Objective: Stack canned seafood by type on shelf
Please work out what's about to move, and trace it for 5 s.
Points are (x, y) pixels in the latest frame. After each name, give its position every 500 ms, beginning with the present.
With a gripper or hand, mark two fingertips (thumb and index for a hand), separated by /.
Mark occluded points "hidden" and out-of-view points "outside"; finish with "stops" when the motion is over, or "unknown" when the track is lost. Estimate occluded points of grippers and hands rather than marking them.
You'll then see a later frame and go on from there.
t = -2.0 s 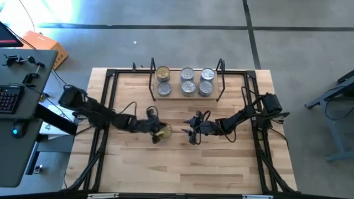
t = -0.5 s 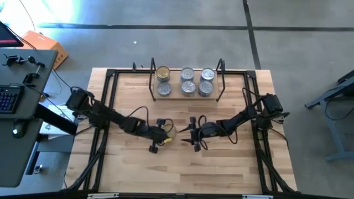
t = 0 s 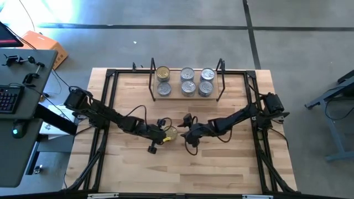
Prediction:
gold-lidded green seafood can: (170, 133) (170, 129) (166, 128) (166, 128) (168, 124) (170, 125) (170, 125) (170, 127) stops
robot's left gripper: (169, 140)/(169, 140) (169, 135)/(169, 135) (162, 132)/(162, 132) (163, 129)/(163, 129) (166, 121)/(166, 121) (173, 119)/(173, 127) (171, 122)/(170, 128) (168, 125)/(168, 129) (166, 127)/(166, 132) (166, 129)/(165, 134) (165, 120)/(166, 130)
robot's right gripper: (181, 135)/(178, 127) (182, 134)/(179, 127) (174, 131)/(172, 122) (168, 130)/(166, 122) (175, 124)/(176, 120) (175, 127)/(176, 123) (174, 128)/(175, 123) (178, 130)/(179, 123) (177, 136)/(178, 128) (170, 138)/(170, 130) (176, 133)/(176, 128)

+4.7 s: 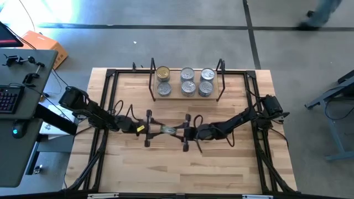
gold-lidded green seafood can: (169, 130) (170, 129) (171, 128) (171, 128) (171, 129) (168, 132) (168, 113) (167, 98) (165, 92) (164, 88) (164, 87)
robot's left gripper: (166, 127)/(165, 133) (169, 122)/(170, 132) (174, 121)/(173, 131) (174, 122)/(174, 130) (171, 125)/(171, 130) (171, 130)/(170, 134) (171, 111)/(171, 115) (165, 85)/(166, 89) (165, 87)/(165, 93) (167, 85)/(167, 93) (168, 86)/(168, 95)
robot's right gripper: (171, 135)/(171, 130) (176, 132)/(177, 128) (175, 131)/(175, 127) (175, 131)/(175, 126) (176, 131)/(177, 125) (176, 136)/(176, 129) (188, 121)/(191, 115) (195, 120)/(199, 114) stops

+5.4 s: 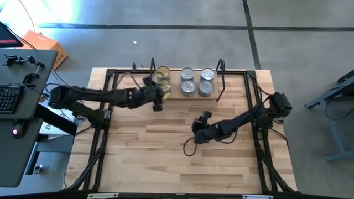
robot's left gripper: (164, 86)/(166, 94) (152, 97)/(154, 102) (148, 98)/(149, 103) (149, 103)/(150, 108) (143, 104)/(144, 109) (139, 113)/(139, 116) (140, 111)/(140, 111) stops
robot's right gripper: (193, 126)/(195, 120) (202, 120)/(204, 114) (218, 118)/(218, 114) (220, 120)/(220, 120) (220, 121)/(220, 121) (220, 121)/(220, 121) (219, 114)/(219, 114) stops

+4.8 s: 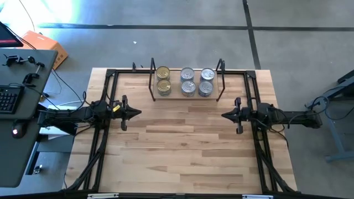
human hand: outside outside outside outside outside outside outside outside (0, 138)/(6, 128) (1, 136)/(9, 126) (3, 132)/(13, 122)

